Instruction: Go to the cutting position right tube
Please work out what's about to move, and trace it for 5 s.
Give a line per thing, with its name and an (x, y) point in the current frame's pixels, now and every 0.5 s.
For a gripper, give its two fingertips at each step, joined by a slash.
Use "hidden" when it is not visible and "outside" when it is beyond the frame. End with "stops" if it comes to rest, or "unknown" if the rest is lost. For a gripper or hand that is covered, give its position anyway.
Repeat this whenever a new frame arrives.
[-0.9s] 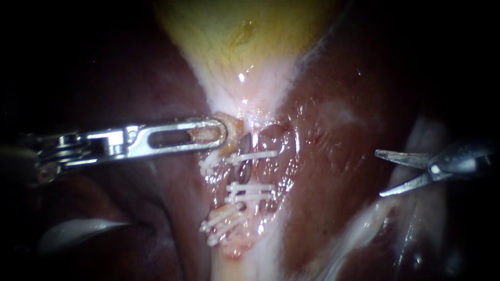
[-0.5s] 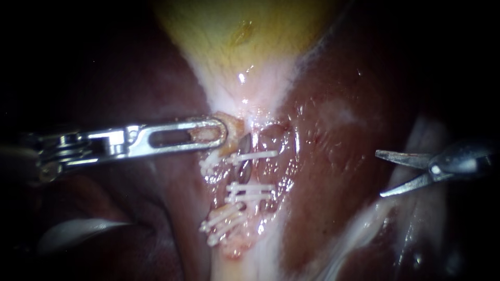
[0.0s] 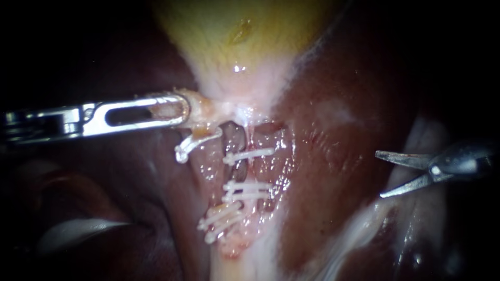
thin pink tube with white clips: (251, 166) (251, 166) (251, 166) (251, 166) (251, 166) (251, 166) (249, 167) (245, 169) (244, 169) (241, 166) (238, 167)
right gripper: (376, 155)/(380, 195) (346, 152)/(343, 190) (308, 152)/(301, 187) (273, 156)/(266, 188) (262, 159)/(255, 189) (258, 163)/(250, 189) (246, 165)/(240, 190) (228, 169)/(232, 198) (218, 168)/(227, 201) (206, 158)/(212, 190) (201, 162)/(207, 192)

